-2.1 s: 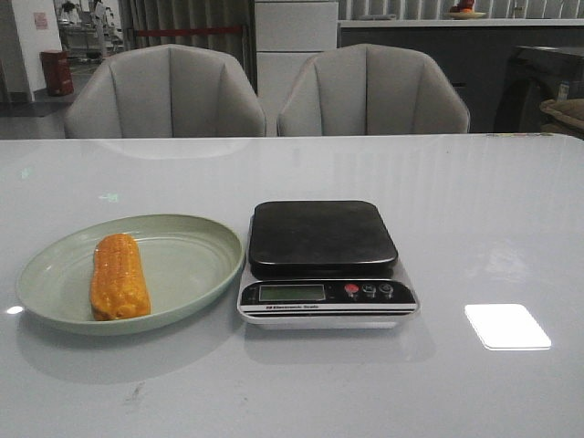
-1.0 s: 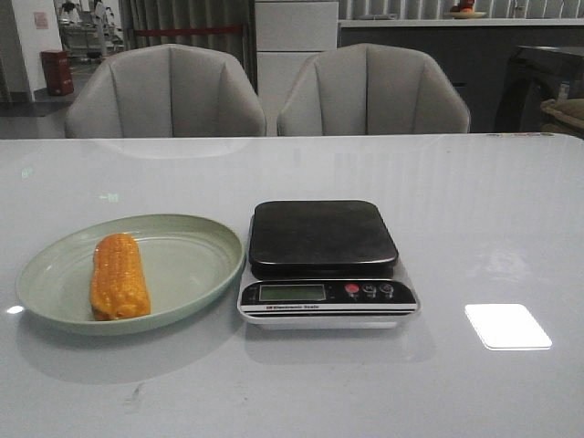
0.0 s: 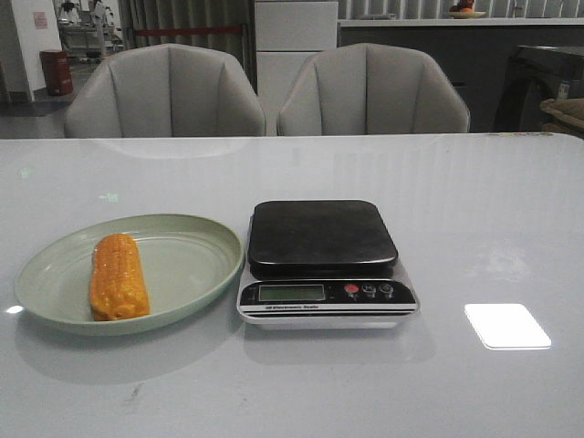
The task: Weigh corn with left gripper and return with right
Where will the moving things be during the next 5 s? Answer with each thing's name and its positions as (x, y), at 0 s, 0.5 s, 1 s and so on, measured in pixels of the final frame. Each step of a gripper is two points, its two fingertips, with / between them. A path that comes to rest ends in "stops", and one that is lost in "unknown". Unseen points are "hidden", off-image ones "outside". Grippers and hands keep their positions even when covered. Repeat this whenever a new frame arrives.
orange corn cob: (120, 276) (120, 276) (120, 276) (120, 276) (169, 264) (251, 243) (318, 227) (322, 229) stops
robot's left gripper: outside outside outside/(54, 160) (100, 271)/(164, 264) (131, 308)/(171, 304) (261, 204)/(294, 200) (324, 251)/(369, 249) (284, 188)/(346, 179) (146, 117)/(217, 108) outside outside

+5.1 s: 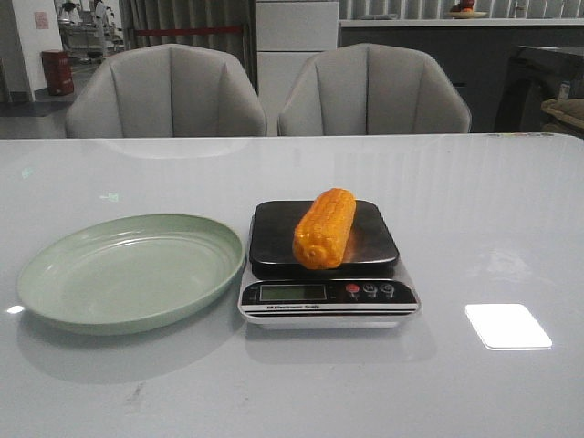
orange corn cob: (325, 229) (325, 229) (325, 229) (325, 229) (325, 229) (325, 229) (255, 204) (200, 210) (170, 238) (140, 266) (129, 276)
robot's right gripper: outside outside outside (558, 145)/outside (337, 127)/(409, 146) (280, 224)/(349, 237) (264, 253)/(316, 262) (103, 286)/(162, 294) (105, 214)/(179, 221) (285, 87)/(358, 89) (481, 54)/(568, 62)

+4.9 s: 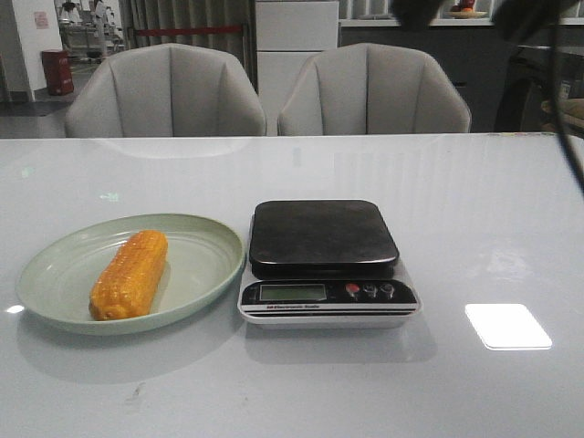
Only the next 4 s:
robot's right gripper: (423, 47)/(510, 57) outside outside outside outside outside outside outside outside

